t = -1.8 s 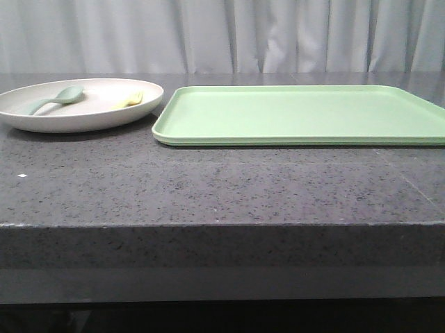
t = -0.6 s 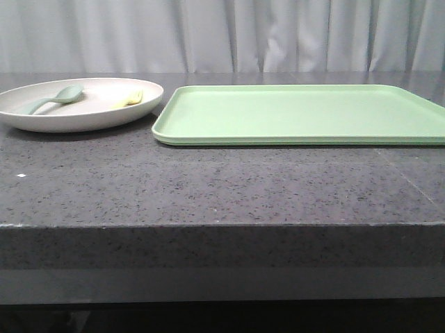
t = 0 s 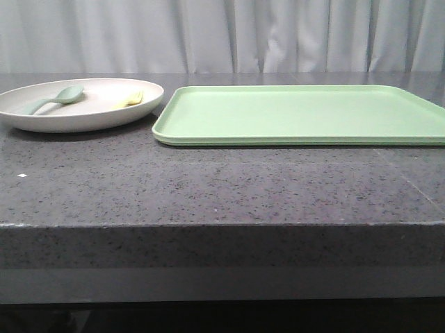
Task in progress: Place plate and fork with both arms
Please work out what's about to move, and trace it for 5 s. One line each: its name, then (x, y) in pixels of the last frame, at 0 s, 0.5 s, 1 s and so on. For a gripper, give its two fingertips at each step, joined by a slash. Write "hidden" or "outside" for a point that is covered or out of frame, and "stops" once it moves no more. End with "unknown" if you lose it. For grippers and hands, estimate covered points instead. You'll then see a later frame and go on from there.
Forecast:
robot's left gripper: outside outside outside outside outside outside outside outside outside/(20, 95) (4, 107)/(18, 102) (13, 102)/(16, 101)

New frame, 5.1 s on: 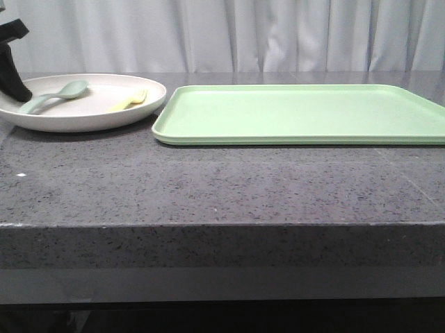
cream round plate: (80, 103) (90, 91) (127, 71) (218, 70) (297, 100) (301, 102) stops
yellow plastic fork: (129, 101) (136, 94) (172, 69) (258, 68) (332, 102) (336, 104) stops
pale green spoon: (54, 96) (67, 83) (98, 68) (182, 69) (254, 95) (258, 97) stops
robot's left gripper: (14, 99)/(17, 98) (28, 82)/(30, 81) (57, 71)/(59, 70) (151, 71)/(153, 69) (216, 103)/(218, 102) (217, 107)/(229, 99) (208, 58)/(228, 49) outside outside outside outside

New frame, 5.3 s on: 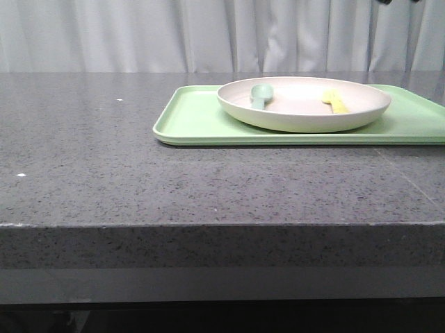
yellow plastic fork: (338, 105) (338, 105) (338, 105) (338, 105) (338, 105) (338, 105) (353, 86) (387, 42) (414, 21) (417, 74) (419, 114)
robot's right gripper: outside (342, 42)/(368, 45) (325, 76)/(346, 78) (329, 92)/(348, 93) (330, 96)/(349, 96) (331, 98)/(345, 99) (332, 98)/(343, 99) (345, 44)/(356, 45) (430, 13)/(443, 13) (413, 95)/(424, 95) (404, 101)/(429, 103)

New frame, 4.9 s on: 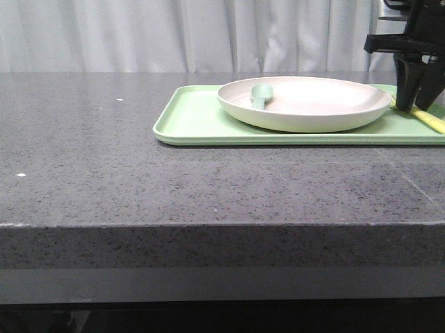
robot's right gripper: (407, 101)/(426, 102) (406, 83)/(433, 84) outside outside outside outside outside outside outside stops

